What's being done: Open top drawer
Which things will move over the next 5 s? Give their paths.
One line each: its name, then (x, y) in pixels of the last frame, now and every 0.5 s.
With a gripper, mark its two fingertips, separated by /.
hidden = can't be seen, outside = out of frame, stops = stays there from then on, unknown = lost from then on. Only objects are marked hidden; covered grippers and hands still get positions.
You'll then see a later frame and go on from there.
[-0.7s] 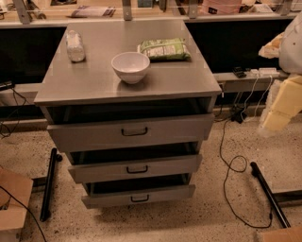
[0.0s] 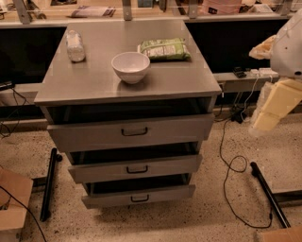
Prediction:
robot gripper: (250, 54)/(255, 134) (241, 56)/(247, 134) (227, 70)/(231, 143) (209, 90)/(211, 155) (196, 102)/(196, 159) (189, 108)/(188, 159) (187, 110)/(184, 159) (182, 111)/(178, 156) (177, 111)/(174, 150) (175, 114)/(173, 141) (174, 120)/(175, 139)

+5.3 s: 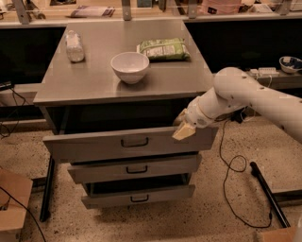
grey top drawer: (131, 130) (131, 130) (131, 130) (131, 132) (132, 138) (132, 148) (133, 152) (133, 153) (133, 153) (133, 158) (134, 173)
robot gripper: (174, 124)/(176, 138) (173, 124)/(175, 137) (176, 122)/(179, 147) (179, 124)/(184, 159) (182, 138)/(188, 162) (186, 155)/(191, 169) (187, 163)/(193, 177) (186, 162)/(194, 186) (189, 156)/(203, 204) (195, 173)/(206, 216) (201, 203)/(209, 220)

